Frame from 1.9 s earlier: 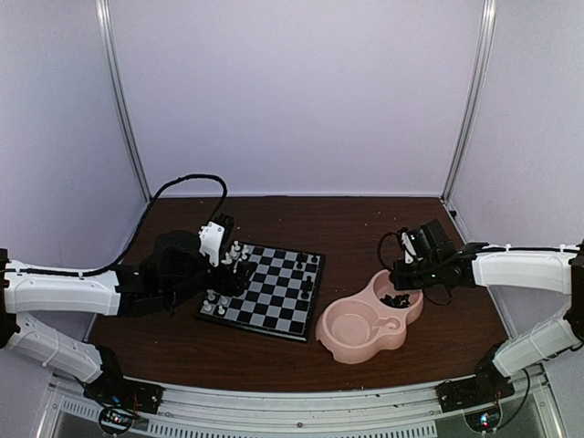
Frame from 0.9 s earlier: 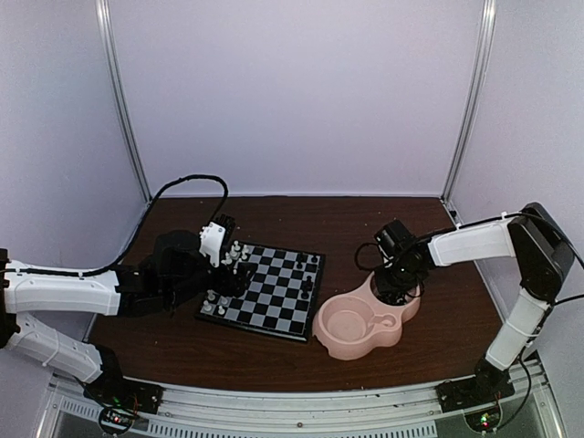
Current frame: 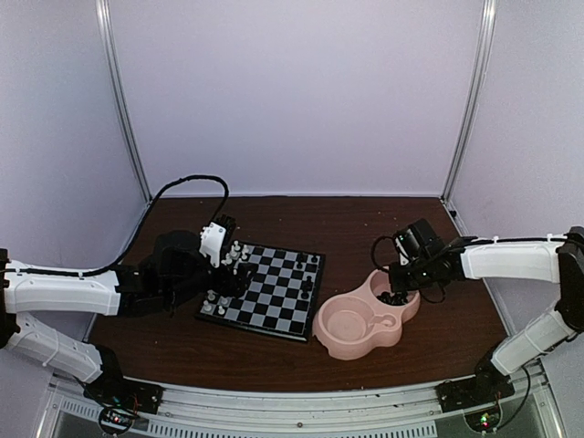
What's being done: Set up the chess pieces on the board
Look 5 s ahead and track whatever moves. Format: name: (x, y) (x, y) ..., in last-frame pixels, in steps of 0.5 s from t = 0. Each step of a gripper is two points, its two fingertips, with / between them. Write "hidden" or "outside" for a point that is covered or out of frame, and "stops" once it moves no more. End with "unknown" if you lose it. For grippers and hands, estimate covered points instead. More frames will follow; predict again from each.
left gripper: (257, 266)/(246, 288) (257, 266)/(246, 288) (258, 266)/(247, 288) (258, 266)/(247, 288) (258, 266)/(247, 288) (258, 266)/(247, 288) (258, 266)/(247, 288) (258, 266)/(248, 287) (258, 263)/(252, 274) (261, 263)/(258, 267) (241, 253)/(238, 258)
right gripper: (391, 286)/(396, 292) (384, 295)/(392, 303) (384, 299)/(392, 307) (385, 302)/(393, 308) (389, 296)/(395, 301) (392, 289)/(395, 292) (385, 292)/(388, 296) (362, 296)/(365, 300) (325, 293)/(328, 297) (295, 289)/(297, 294) (269, 301)/(273, 305)

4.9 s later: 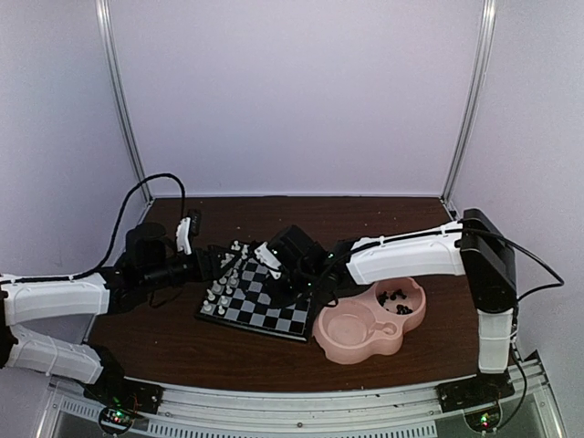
left gripper: (242, 253)/(239, 258) (233, 252)/(229, 259) (231, 254)/(227, 264) (232, 257)/(228, 266) (234, 258)/(230, 266) (235, 258)/(232, 266) (235, 258)/(232, 266) (238, 258)/(234, 265) (255, 265)/(253, 269) (262, 266)/(260, 271) (268, 270)/(265, 275)
right gripper: (269, 300)/(273, 305) (266, 306)/(270, 310) (267, 308)/(271, 312) (269, 313)/(275, 317) (271, 317)/(276, 321) (270, 318)/(276, 323) (267, 320)/(273, 325) (285, 322)/(290, 327) (292, 320)/(296, 324) stops

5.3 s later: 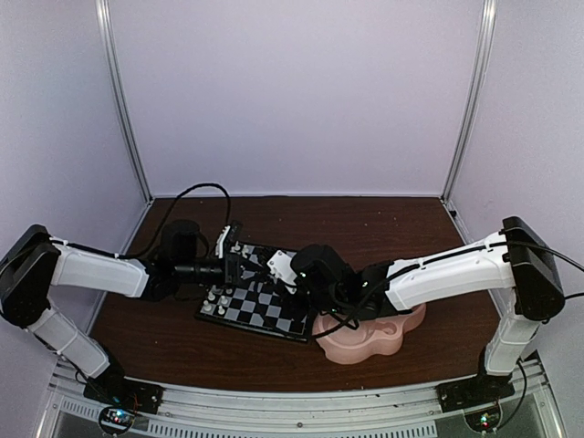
left gripper: (271, 273)/(269, 278) (272, 276)/(270, 284) (274, 280)/(272, 291) (280, 285)/(276, 294) (283, 288)/(278, 297) (275, 281)/(272, 294) (245, 264)/(239, 281) (234, 258)/(226, 276) stops
right gripper: (293, 317)/(297, 321) (299, 300)/(303, 305) (306, 284)/(309, 289) (314, 279)/(317, 284) (319, 278)/(321, 283) (308, 269)/(312, 272) (295, 287)/(299, 291) (292, 306)/(297, 309) (291, 313)/(296, 316) (290, 315)/(296, 317) (287, 297)/(294, 301)

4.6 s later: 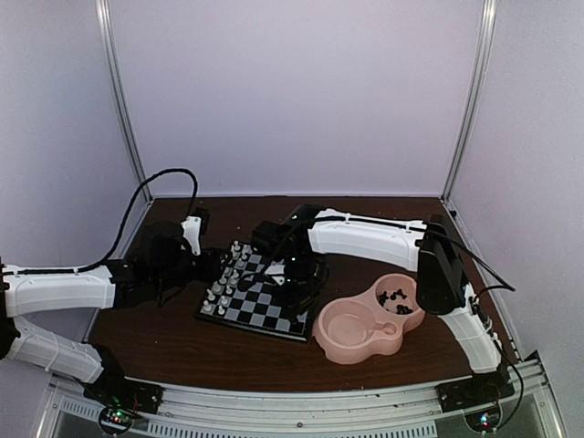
left gripper: (231, 255)/(223, 274) (233, 256)/(224, 274) (236, 260)/(228, 276) stops
right gripper: (289, 315)/(297, 318) (287, 298)/(294, 302) (289, 308)/(296, 313) (284, 305)/(291, 311) (274, 296)/(282, 303) (270, 295)/(277, 302) (269, 297)/(276, 304) (271, 298)/(278, 306) stops

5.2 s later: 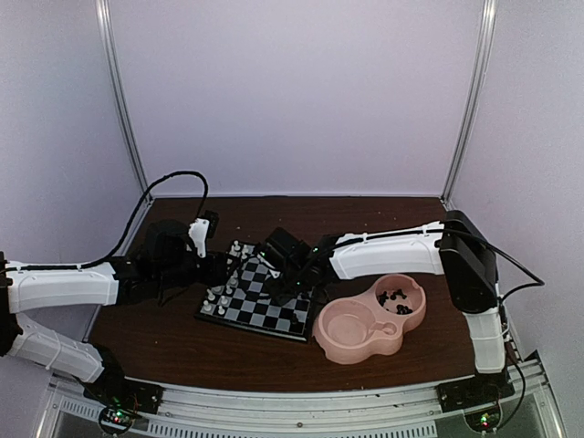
right gripper: (274, 297)/(280, 302) (274, 297)/(280, 302) (275, 297)/(280, 302) (292, 273)/(296, 277) (313, 262)/(317, 266) (307, 269)/(312, 273) stops

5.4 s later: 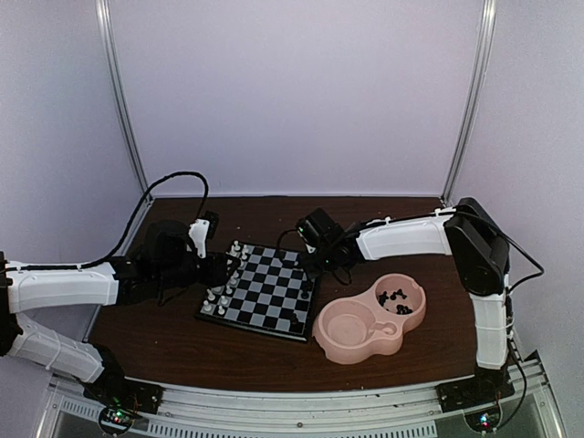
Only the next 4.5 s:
right gripper: (306, 270)/(312, 276) (307, 268)/(314, 274) (310, 266)/(316, 272) (300, 281)/(306, 288) (297, 309)/(304, 316) (291, 321)/(299, 328) (290, 319)/(297, 325) (293, 312)/(298, 316) (298, 284)/(303, 289) (303, 257)/(308, 261)

